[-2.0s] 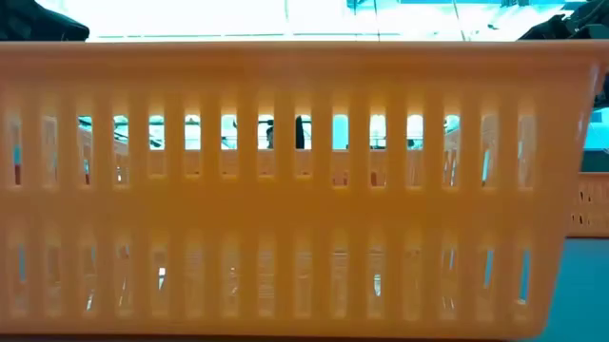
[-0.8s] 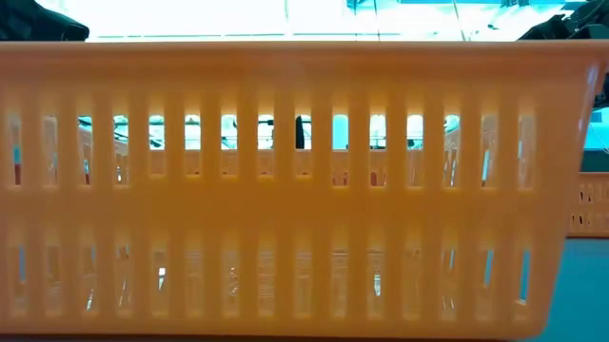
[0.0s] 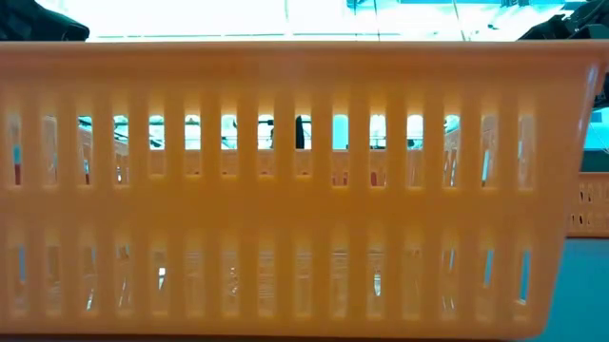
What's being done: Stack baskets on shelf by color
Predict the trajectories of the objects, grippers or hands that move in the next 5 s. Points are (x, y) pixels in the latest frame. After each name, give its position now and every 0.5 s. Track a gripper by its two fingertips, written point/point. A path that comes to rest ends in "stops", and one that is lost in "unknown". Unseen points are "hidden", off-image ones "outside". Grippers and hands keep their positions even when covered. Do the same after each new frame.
left gripper: (100, 95)/(71, 100) (100, 95)/(71, 100) (100, 95)/(71, 100) (150, 39)/(119, 81) (143, 122)/(101, 131) (163, 140)/(115, 148) (167, 187)/(119, 192) (167, 197)/(120, 201) (169, 206)/(123, 208) (171, 215)/(127, 216) (161, 205)/(128, 205)
right gripper: (504, 81)/(533, 95) (502, 81)/(533, 95) (504, 81)/(538, 95) (500, 90)/(542, 100) (481, 105)/(530, 114) (468, 108)/(521, 118) (457, 121)/(515, 130) (466, 108)/(518, 118) (464, 103)/(516, 112) (462, 97)/(515, 107) (462, 95)/(514, 105)

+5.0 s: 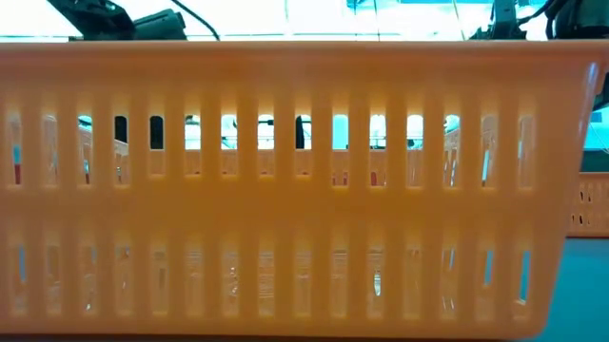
left gripper: (162, 209)/(128, 209) (149, 147)/(125, 147) (152, 142)/(131, 142) (160, 173)/(138, 173) (162, 193)/(138, 193) (131, 115)/(111, 115) (164, 109)/(145, 109) (153, 154)/(123, 154) (144, 185)/(105, 185) (146, 185)/(105, 185) (158, 145)/(115, 145)

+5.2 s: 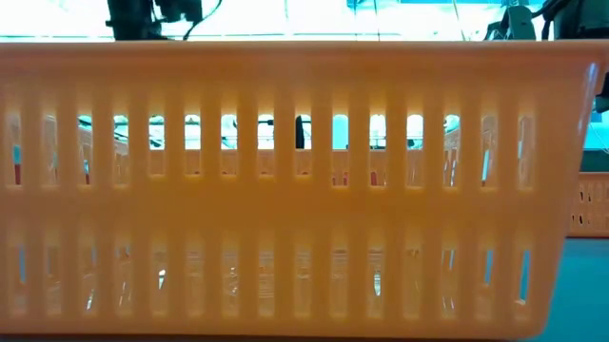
left gripper: (167, 109)/(124, 109) (215, 103)/(155, 103) (241, 139)/(173, 136) (240, 170)/(168, 168) (226, 179)/(167, 179) (236, 189)/(186, 189) (271, 188)/(221, 189) (309, 176)/(257, 181) (190, 105)/(152, 105) (195, 146)/(157, 146) (199, 187)/(161, 187)
right gripper: (466, 100)/(514, 109) (458, 83)/(505, 95) (458, 74)/(502, 88) stops

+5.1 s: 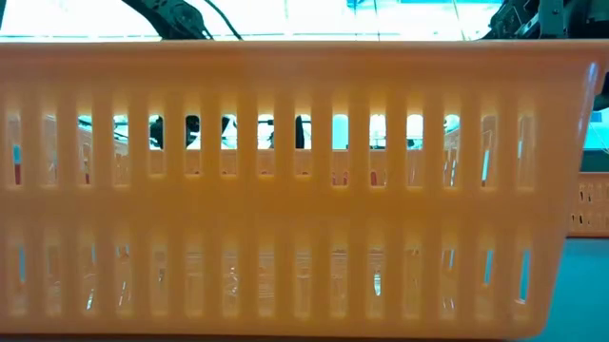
left gripper: (200, 195)/(162, 195) (206, 159)/(172, 159) (198, 147)/(171, 147) (181, 191)/(157, 191) (181, 192)/(157, 192) (181, 194)/(157, 194) (181, 152)/(162, 152) (209, 147)/(192, 143) (209, 133)/(190, 128) (262, 105)/(209, 105) (238, 105)/(176, 105)

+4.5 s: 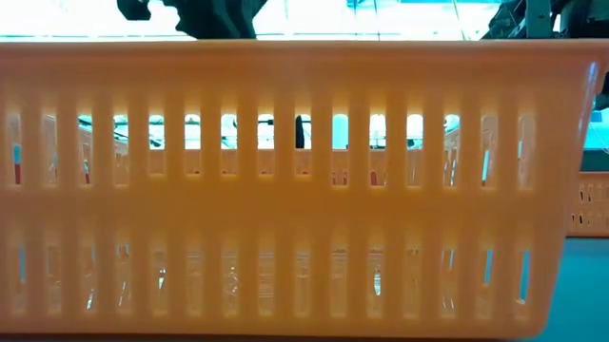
pink slotted basket: (319, 207) (319, 207) (316, 206) (313, 206) (312, 205) (312, 205) (310, 199) (304, 182) (283, 115) (262, 71) (251, 137)
left gripper: (262, 105)/(209, 105) (238, 105)/(176, 105) (240, 136)/(186, 134) (242, 168)/(196, 164) (240, 181)/(202, 176) (233, 181)/(205, 176) (228, 181)/(209, 176) (228, 166)/(209, 166) (243, 108)/(226, 110) (250, 71)/(235, 75) (237, 134)/(222, 137)
right gripper: (462, 81)/(504, 95) (462, 81)/(504, 95) (463, 85)/(506, 97) (465, 89)/(508, 99) (466, 90)/(509, 100) (466, 90)/(509, 100) (466, 90)/(509, 100) (466, 90)/(509, 100) (466, 90)/(509, 100) (466, 91)/(509, 101) (466, 97)/(509, 106)

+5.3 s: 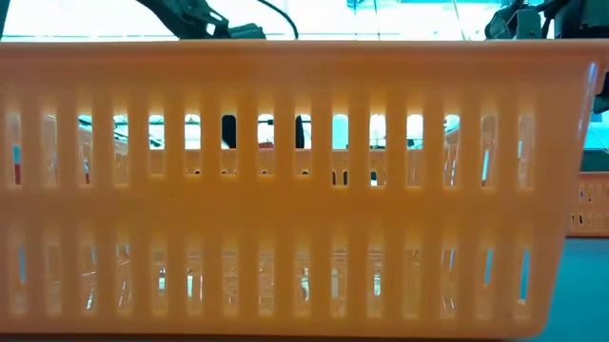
left gripper: (243, 185)/(226, 185) (243, 199)/(221, 199) (243, 145)/(214, 145) (237, 149)/(201, 149) (233, 192)/(195, 192) (237, 207)/(199, 207) (239, 176)/(205, 172) (225, 150)/(199, 144) (207, 184)/(186, 184) (200, 182)/(175, 182) (200, 190)/(171, 190)

